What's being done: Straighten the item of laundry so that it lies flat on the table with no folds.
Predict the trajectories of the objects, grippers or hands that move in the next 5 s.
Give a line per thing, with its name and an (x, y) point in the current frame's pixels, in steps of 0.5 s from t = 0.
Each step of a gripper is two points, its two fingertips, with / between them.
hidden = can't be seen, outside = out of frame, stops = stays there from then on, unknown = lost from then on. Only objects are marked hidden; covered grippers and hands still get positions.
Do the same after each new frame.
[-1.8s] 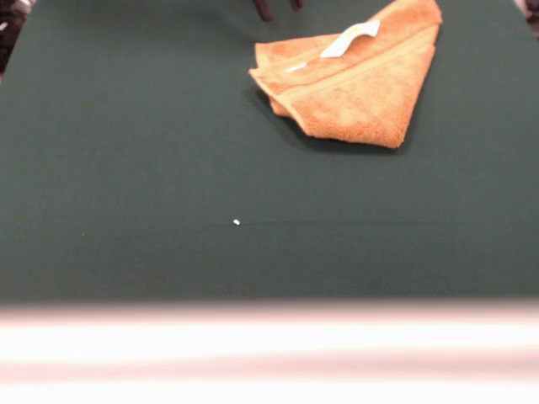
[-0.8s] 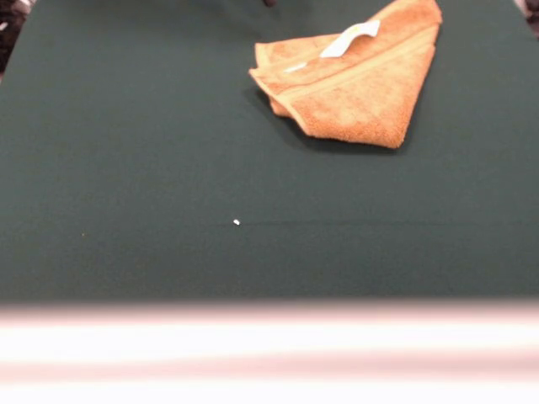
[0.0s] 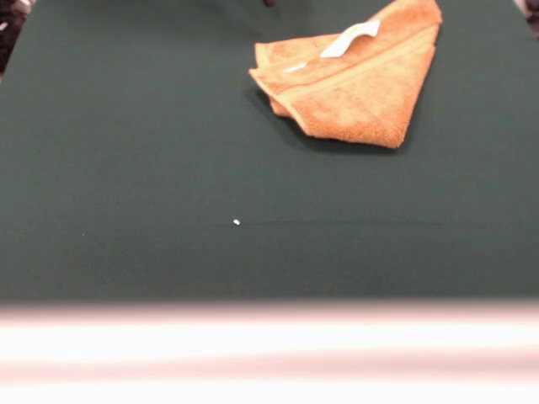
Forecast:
red gripper with black fingers: (270, 5)/(301, 0) (269, 5)/(301, 0) (274, 9)/(305, 0) (285, 14)/(316, 1) (311, 18)/(342, 3) (336, 20)/(368, 4) (347, 22)/(378, 6) (328, 32)/(361, 19) (315, 43)/(347, 30) (315, 45)/(347, 32) (325, 44)/(358, 34)

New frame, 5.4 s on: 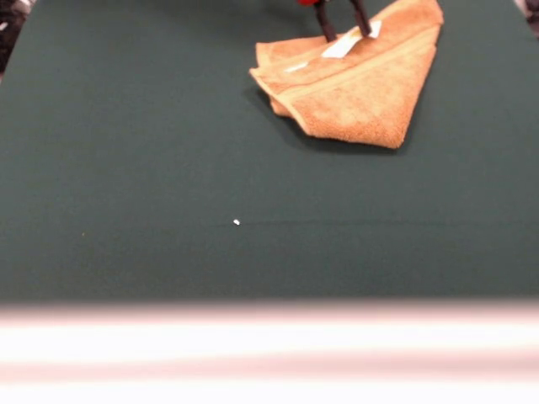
orange towel: (356, 77) (357, 77) (358, 78) (359, 79) (360, 80) (362, 82) (362, 82) (363, 84) (370, 88) (378, 91) (378, 89)
red gripper with black fingers: (333, 42)/(367, 35) (334, 42)/(369, 37) (335, 42)/(372, 39) (337, 41)/(376, 41) (340, 40)/(380, 45) (347, 41)/(385, 52) (360, 45)/(377, 60) (366, 49)/(384, 66) (383, 54)/(400, 74) (402, 54)/(417, 77) (415, 49)/(426, 74)

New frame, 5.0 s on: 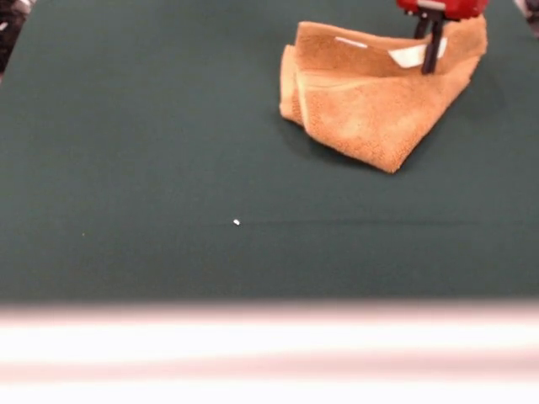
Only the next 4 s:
orange towel: (378, 88) (380, 87) (379, 86) (378, 89) (377, 94) (377, 98) (384, 108) (385, 129) (377, 151)
red gripper with black fingers: (416, 48)/(427, 73) (419, 45)/(429, 72) (427, 39)/(438, 67) (431, 34)/(442, 65) (426, 33)/(439, 66) (434, 32)/(446, 67) (449, 32)/(464, 70) (436, 50)/(460, 91) (407, 72)/(448, 116)

